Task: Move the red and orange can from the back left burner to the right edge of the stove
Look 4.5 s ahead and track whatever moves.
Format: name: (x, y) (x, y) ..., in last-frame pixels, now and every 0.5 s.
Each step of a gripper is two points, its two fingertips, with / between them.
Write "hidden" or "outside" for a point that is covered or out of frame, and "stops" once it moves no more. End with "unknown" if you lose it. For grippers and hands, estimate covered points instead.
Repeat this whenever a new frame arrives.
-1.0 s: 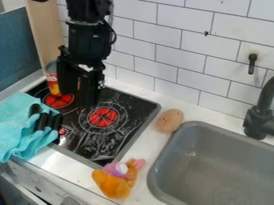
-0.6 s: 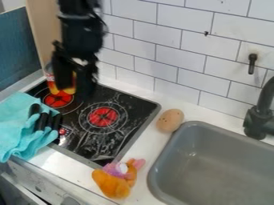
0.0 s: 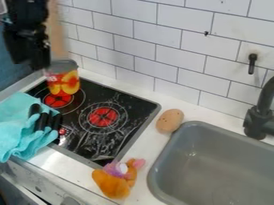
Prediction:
red and orange can: (62, 77) (62, 77) (62, 77) (63, 78) (63, 78) (82, 84) (113, 93) (137, 100) stops
black robot gripper: (19, 62)/(39, 69) (9, 58)/(30, 63) (14, 58)/(34, 62) (28, 63)/(48, 67) (42, 67)/(61, 72) (66, 75)/(85, 79) (96, 86)/(116, 89) (118, 92)/(139, 94) (107, 84)/(128, 87) (94, 75)/(116, 79)

